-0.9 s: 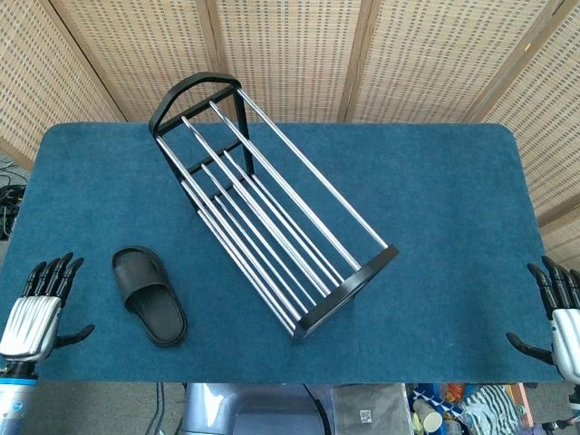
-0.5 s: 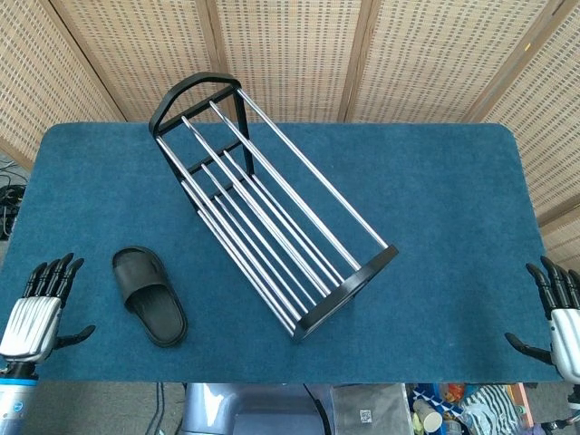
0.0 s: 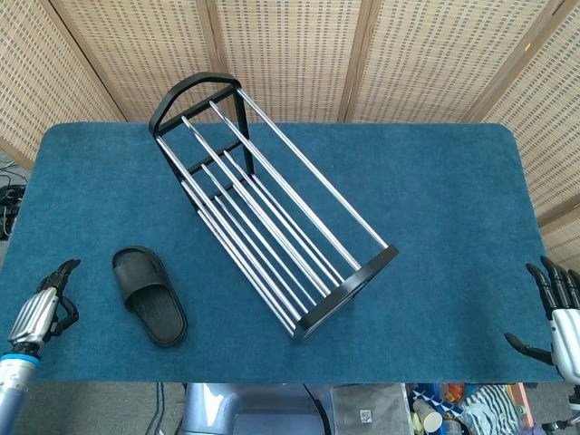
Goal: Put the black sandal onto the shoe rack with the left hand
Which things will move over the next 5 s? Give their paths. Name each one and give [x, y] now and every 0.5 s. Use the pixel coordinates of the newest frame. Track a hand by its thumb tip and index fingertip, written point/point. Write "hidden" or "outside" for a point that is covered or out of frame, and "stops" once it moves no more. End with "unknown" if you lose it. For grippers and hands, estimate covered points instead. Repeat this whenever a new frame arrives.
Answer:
black sandal: [150, 295] [150, 295] [150, 295] [142, 310] [160, 313] [168, 314] stops
left robot hand: [63, 298]/[80, 261] [74, 292]/[89, 258] [100, 280]/[111, 248] [130, 273]/[143, 244] [169, 278]/[190, 250] [197, 290]/[220, 265] [168, 326]/[179, 270] [149, 354]/[153, 288] [146, 358]/[143, 295] [152, 351]/[142, 291] [162, 343]/[151, 286]

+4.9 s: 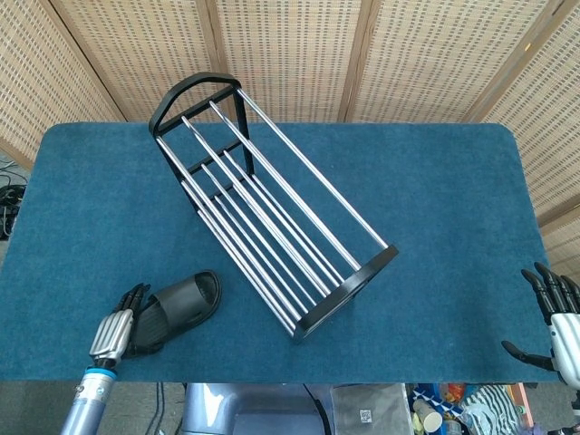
black sandal: [168, 313] [168, 308] [165, 295] [173, 272] [195, 250] [218, 231] [230, 222] [237, 225] stops
left robot hand: [162, 344]/[150, 285] [162, 338]/[155, 289] [156, 325]/[152, 279] [162, 301]/[160, 255] [184, 276]/[182, 231] [207, 256]/[204, 212] [216, 249]/[213, 203] [214, 254]/[211, 199] [210, 256]/[207, 198] [187, 267]/[187, 212] [165, 278]/[168, 226]

